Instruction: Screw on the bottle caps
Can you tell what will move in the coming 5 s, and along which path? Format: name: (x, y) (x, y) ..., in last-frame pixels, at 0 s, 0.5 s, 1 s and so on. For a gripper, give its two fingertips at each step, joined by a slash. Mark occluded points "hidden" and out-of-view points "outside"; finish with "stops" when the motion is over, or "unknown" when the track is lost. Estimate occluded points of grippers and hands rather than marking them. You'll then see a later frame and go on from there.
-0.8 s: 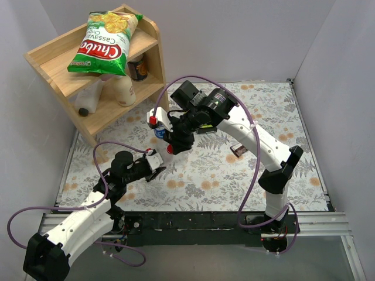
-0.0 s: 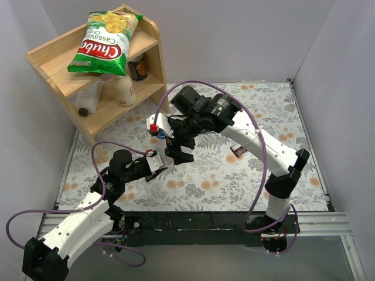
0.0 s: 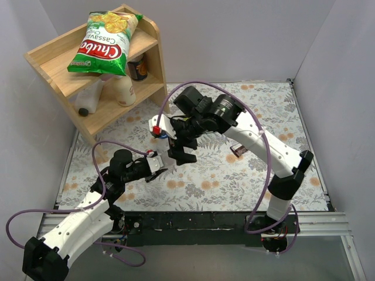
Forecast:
clear bottle with red label: (169, 160) (171, 167) (172, 169) (170, 165) (169, 165) (170, 170) (170, 170) (169, 168) (168, 167) (168, 168) (186, 159)
robot's left gripper: (166, 163)/(168, 168) (169, 171)/(170, 178) (169, 172)/(170, 179) (166, 167)/(168, 172) (166, 165)/(167, 171) (168, 173)/(169, 179) (168, 173)/(169, 179) (168, 172)/(170, 178) (169, 171)/(170, 177) (168, 162)/(174, 183) (158, 163)/(166, 183)
robot's right gripper: (177, 163)/(173, 141) (186, 175)/(174, 160) (181, 169)/(176, 162) (172, 159)/(170, 152) (169, 159)/(167, 144) (179, 165)/(171, 150) (177, 168)/(171, 159) (174, 162)/(170, 154) (172, 165)/(170, 154) (172, 162)/(170, 153) (203, 152)/(202, 144)

